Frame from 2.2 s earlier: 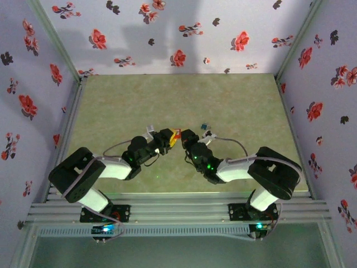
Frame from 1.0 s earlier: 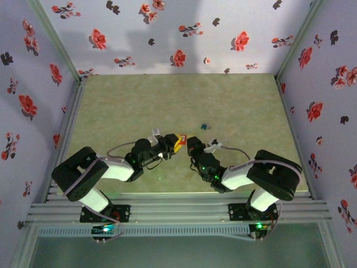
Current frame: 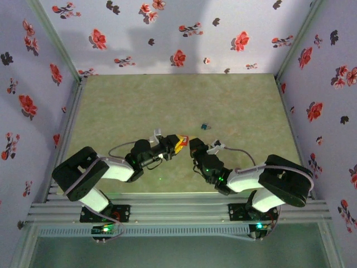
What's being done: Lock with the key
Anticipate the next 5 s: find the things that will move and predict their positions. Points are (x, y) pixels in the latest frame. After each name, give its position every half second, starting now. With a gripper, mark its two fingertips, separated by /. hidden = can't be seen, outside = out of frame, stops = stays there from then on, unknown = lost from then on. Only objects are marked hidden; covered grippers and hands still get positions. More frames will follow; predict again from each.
red padlock: (182, 140) (182, 140) (182, 140) (178, 139) (176, 142) (176, 145) (178, 150) (176, 149) (175, 151) (175, 153) (175, 154)
silver key: (190, 141) (191, 142) (193, 142) (202, 141) hidden hidden hidden hidden hidden hidden hidden
robot's left gripper: (183, 141)/(183, 138) (184, 141)/(184, 138) (184, 141)/(184, 138) (179, 140)/(179, 137) (178, 142)/(178, 139) (177, 146)/(178, 143) (178, 149)/(179, 146) (174, 148)/(177, 146) (174, 151)/(176, 149) stops
robot's right gripper: (192, 137)/(192, 137) (194, 137)/(194, 138) (197, 138)/(197, 138) (208, 136)/(209, 136) (222, 135)/(222, 135) (234, 138)/(235, 138) (232, 136)/(232, 136) (224, 138)/(224, 138) (217, 141)/(218, 141) (213, 142)/(214, 142) (210, 142)/(211, 142)

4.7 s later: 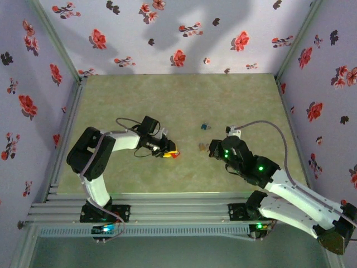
robot's left gripper: (174, 153)/(177, 151) (173, 153)/(177, 151) (173, 153)/(178, 150) (169, 151)/(175, 148) (160, 140)/(168, 136) (138, 139)/(154, 134) (130, 140)/(147, 135) stops
robot's right gripper: (212, 142)/(213, 142) (210, 142)/(210, 142) (209, 142)/(210, 142) (209, 143)/(209, 143) (209, 146)/(209, 146) (202, 145)/(202, 145) (191, 147)/(191, 147) (182, 150)/(182, 150) stops

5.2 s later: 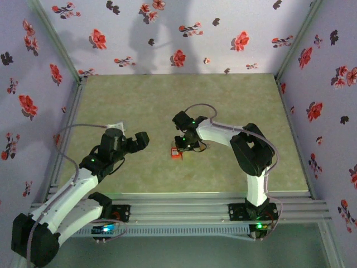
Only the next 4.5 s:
robot's left gripper: (128, 140)/(145, 134) (127, 140)/(144, 135) (114, 140)/(133, 132) (102, 129)/(123, 123) (92, 131)/(113, 126) (87, 128)/(108, 123) (94, 127)/(113, 123) stops
robot's right gripper: (181, 150)/(183, 149) (179, 142)/(191, 140) (205, 129)/(226, 124) (234, 129)/(257, 130) (246, 125)/(267, 129) (244, 127)/(263, 131) (245, 121)/(264, 126) stops

